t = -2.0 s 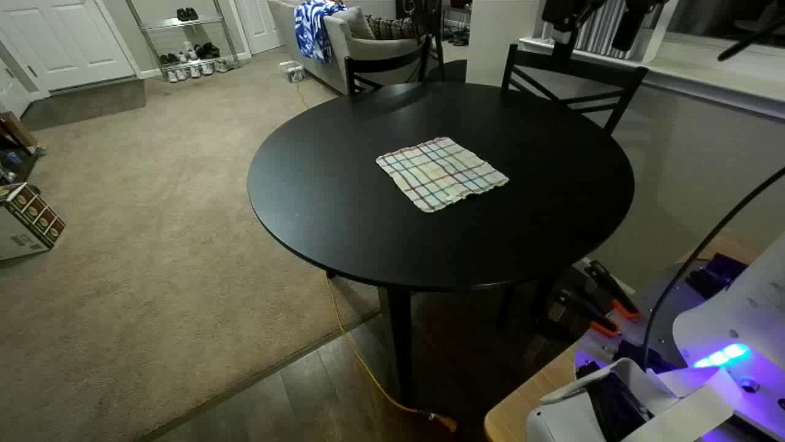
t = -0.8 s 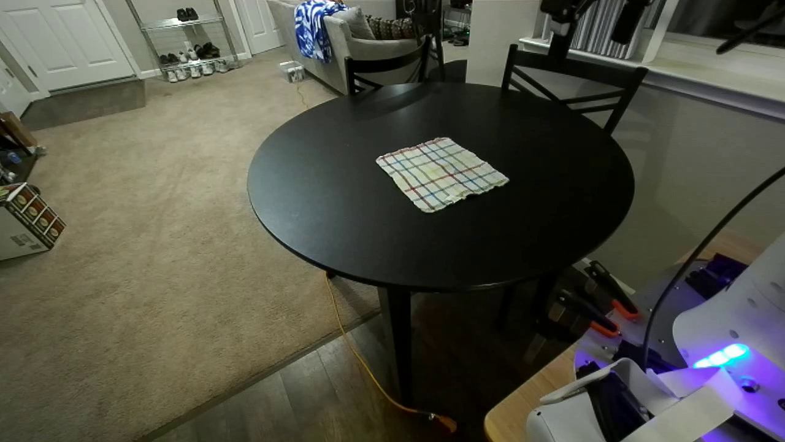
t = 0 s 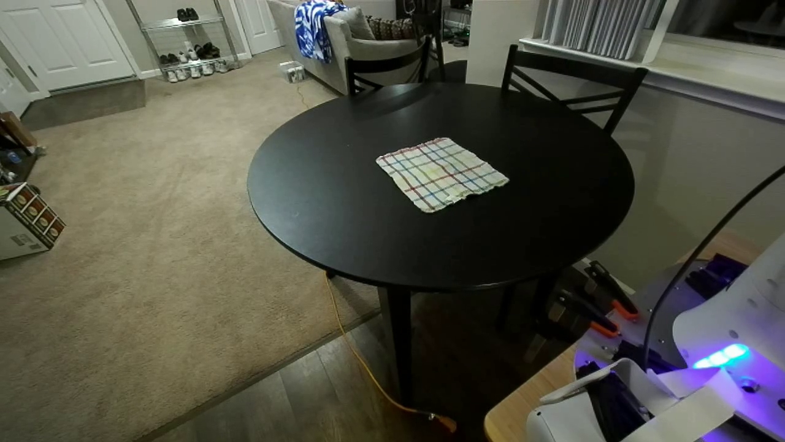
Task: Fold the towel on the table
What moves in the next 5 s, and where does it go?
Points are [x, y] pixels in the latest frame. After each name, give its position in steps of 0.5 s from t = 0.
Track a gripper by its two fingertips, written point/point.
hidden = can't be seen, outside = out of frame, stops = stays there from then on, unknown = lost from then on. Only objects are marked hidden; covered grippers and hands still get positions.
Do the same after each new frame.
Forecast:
gripper: outside outside outside outside outside outside outside outside outside/[334, 12] outside/[329, 18] [378, 7]/[329, 35]

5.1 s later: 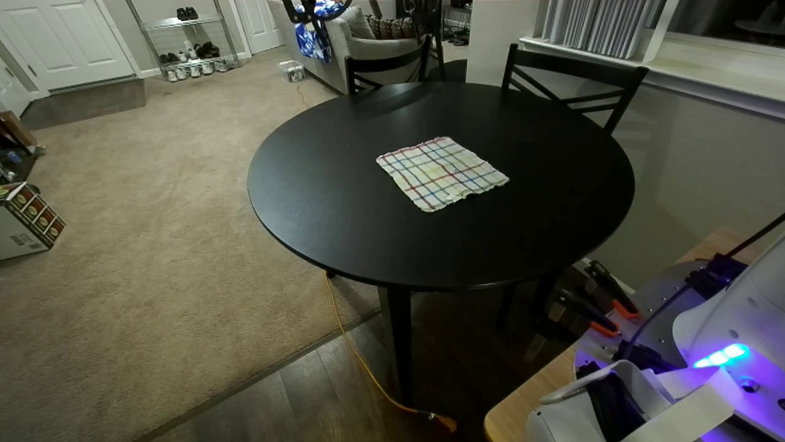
gripper: [377, 19]/[329, 45] [389, 96]/[350, 113] [396, 114]/[361, 130] [403, 127]/[370, 143] [401, 125]/[367, 141] [392, 138]/[360, 150] [389, 149]/[358, 157] [398, 156]/[369, 165] [405, 157]/[376, 168] [412, 156]/[384, 168] [407, 163]/[394, 169]

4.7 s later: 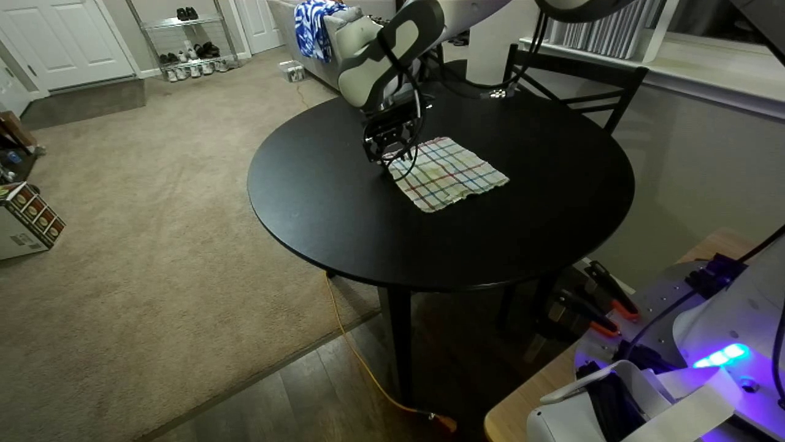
plaid towel: [443, 172] [445, 172] [446, 173] [447, 174] [444, 176] [437, 178] [430, 183] [428, 182] [427, 179] [429, 176] [430, 173]
gripper: [410, 158]/[387, 168] [406, 163]/[396, 168] [406, 165]/[405, 165] [406, 164]/[405, 165] [398, 162]/[397, 163] [391, 167]/[390, 168] [383, 172]/[382, 172] [385, 163]/[384, 163] [396, 154]/[395, 154] [402, 153]/[401, 153] [406, 151]/[405, 151]

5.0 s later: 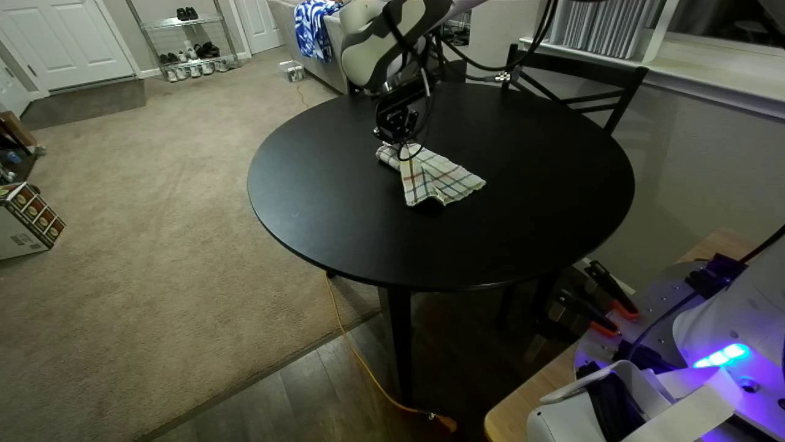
gripper: [406, 151]/[405, 151] [403, 149]/[402, 150] [406, 146]/[406, 147] [412, 143]/[411, 144] [416, 145]/[415, 145] [419, 146]/[418, 147] [425, 144]/[413, 151] [429, 139]/[405, 151] [431, 148]/[403, 162] [432, 151]/[402, 164] [440, 155]/[410, 169]

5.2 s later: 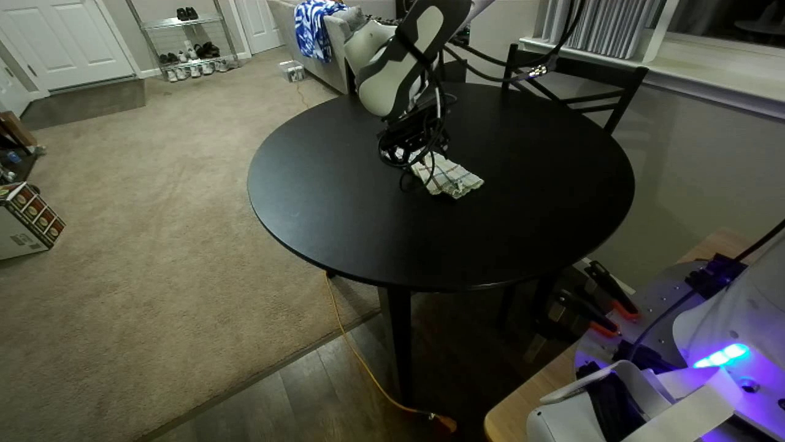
gripper: [445, 158]/[415, 172] [452, 163]/[423, 179] [457, 163]/[427, 180] [461, 156]/[431, 173] stops

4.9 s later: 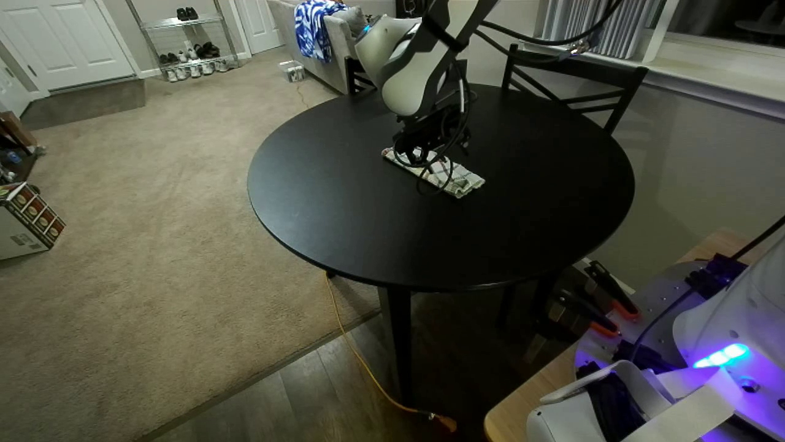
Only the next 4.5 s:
gripper: [465, 155]/[433, 170] [463, 155]/[431, 169] [465, 154]/[434, 168] [469, 151]/[438, 165] [478, 147]/[448, 162] [479, 146]/[448, 161] [476, 150]/[444, 166] [474, 153]/[439, 170] stops

